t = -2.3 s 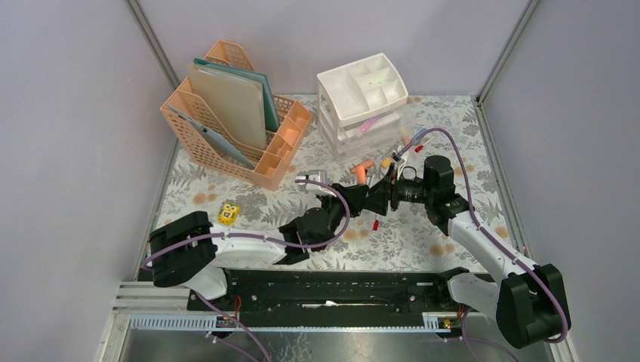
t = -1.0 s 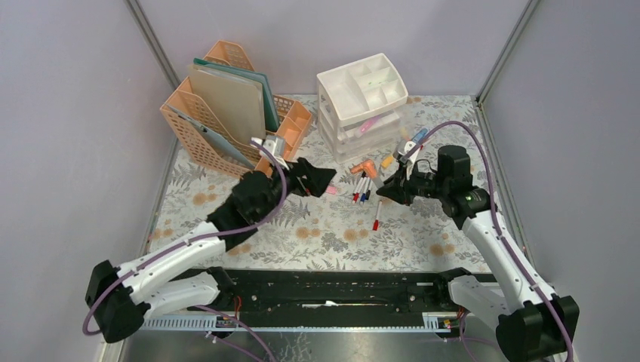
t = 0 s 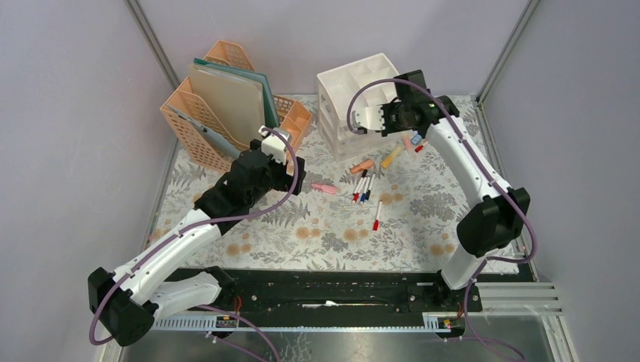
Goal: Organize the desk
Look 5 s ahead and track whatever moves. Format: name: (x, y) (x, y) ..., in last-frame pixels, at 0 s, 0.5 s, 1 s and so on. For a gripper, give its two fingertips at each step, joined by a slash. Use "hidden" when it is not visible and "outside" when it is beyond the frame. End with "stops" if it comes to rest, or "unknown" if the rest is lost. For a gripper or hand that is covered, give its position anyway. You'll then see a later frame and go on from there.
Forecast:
robot's left gripper: (276, 160)/(304, 172) (274, 159)/(303, 170) (279, 158)/(306, 169) (297, 166)/(320, 177) (311, 187)/(331, 190) (305, 169)/(327, 174) (288, 159)/(312, 167) (283, 157)/(308, 164) stops
robot's right gripper: (394, 119)/(394, 115) (393, 119)/(391, 110) (393, 118)/(395, 101) (389, 184)/(399, 164) (391, 191)/(407, 170) (408, 161)/(430, 162) (418, 128)/(434, 134) (411, 129)/(420, 135) (408, 125)/(415, 129) (399, 132)/(408, 136) (405, 143)/(411, 144)

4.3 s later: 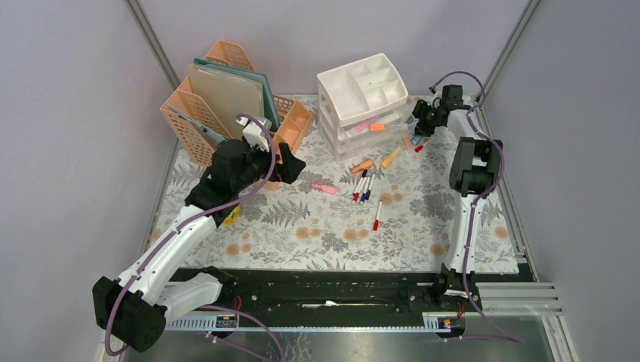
peach highlighter with yellow cap: (406, 140) (408, 144) (410, 148) (413, 160) (418, 179) (422, 178) (419, 167) (413, 153) (375, 103) hidden (366, 134)
robot's right gripper: (401, 129)/(410, 133) (401, 136)/(409, 139) (408, 147)/(412, 147) (414, 165)/(418, 165) (420, 184)/(425, 184) (418, 183)/(426, 181) (424, 185)/(425, 185) (415, 155)/(418, 153) (380, 106)/(382, 101) (373, 117)/(373, 112) (372, 130)/(377, 105)

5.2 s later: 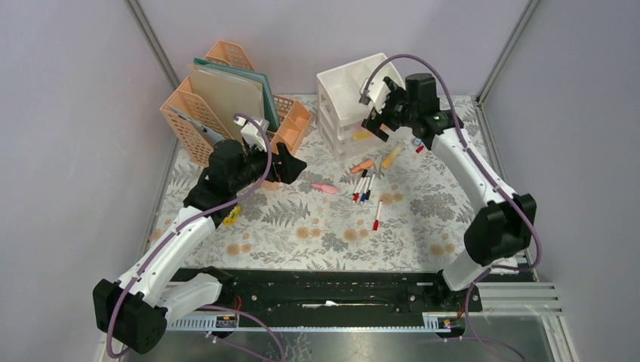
slim yellow highlighter: (391, 157) hidden (391, 157) (391, 157) (391, 157) (391, 157) (391, 157) (391, 157) (391, 157) (392, 158) (399, 169)
robot's right gripper: (369, 127)/(382, 100) (376, 167)/(392, 151) (382, 168)/(396, 160) (386, 167)/(399, 162) (391, 165)/(405, 168) (394, 164)/(410, 170) (396, 164)/(414, 175) (390, 160)/(404, 170) (391, 155)/(398, 161) stops

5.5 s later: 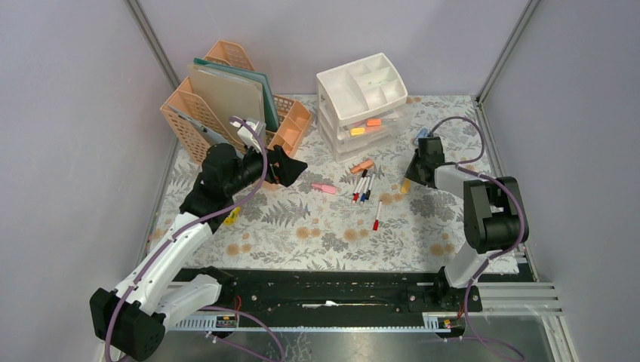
slim yellow highlighter: (407, 181) (410, 186) (411, 186) (423, 190) (432, 180) (420, 138) hidden hidden hidden hidden (375, 128)
robot's right gripper: (409, 175)/(415, 177) (407, 179)/(415, 181) (408, 181)/(419, 182) (414, 183)/(420, 182) (429, 176)/(436, 174) (403, 129)/(406, 122) (367, 126)/(365, 118) (368, 123)/(365, 116) (369, 126)/(364, 112) (365, 133)/(363, 108) (389, 160)/(401, 135)

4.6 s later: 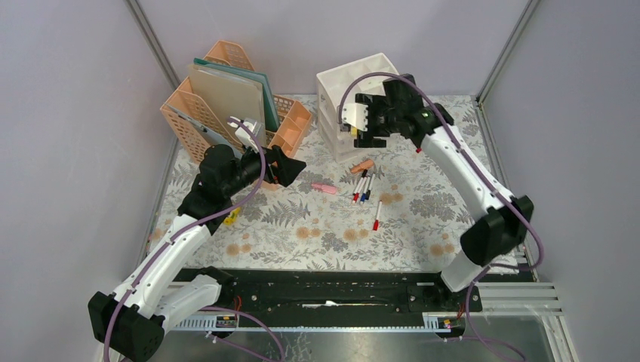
robot's left gripper: (283, 153)/(305, 162) (291, 156)/(310, 167) (322, 171)/(339, 183) (367, 154)/(386, 175) (380, 152)/(385, 158) (369, 134)/(372, 137) (361, 118)/(373, 128) (331, 109)/(355, 120) (306, 139)/(325, 140) (299, 167)/(314, 167) (295, 169)/(308, 168)
robot's right gripper: (365, 137)/(365, 110) (389, 175)/(402, 155) (402, 173)/(416, 160) (411, 170)/(427, 158) (416, 169)/(433, 157) (416, 169)/(433, 157) (416, 169)/(433, 158) (413, 170)/(428, 159) (409, 145)/(423, 132) (400, 90)/(418, 80) (391, 87)/(407, 83)

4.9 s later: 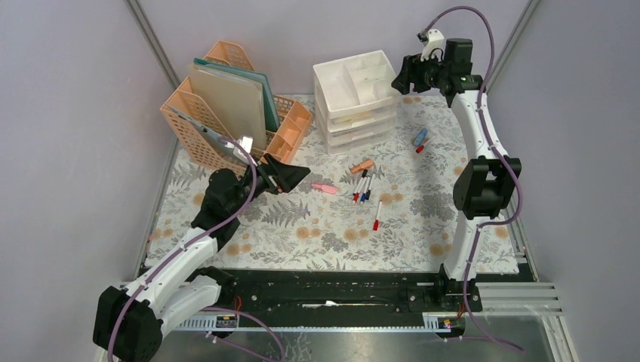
robot's left gripper: (295, 168)/(309, 168) (294, 143)/(303, 130) (298, 143)/(305, 126) (311, 147)/(318, 131) (316, 149)/(322, 132) (315, 152)/(325, 142) (323, 164)/(335, 163) (321, 172)/(334, 170) (328, 169)/(339, 164) (347, 163)/(356, 155) (347, 147)/(356, 140)
robot's right gripper: (392, 85)/(408, 80) (390, 89)/(405, 85) (392, 85)/(408, 81) (391, 91)/(408, 88) (390, 94)/(406, 90) (387, 90)/(407, 85) (390, 85)/(404, 81) (391, 85)/(400, 83) (402, 93)/(403, 93) (399, 105)/(400, 106) (399, 107)/(400, 107)

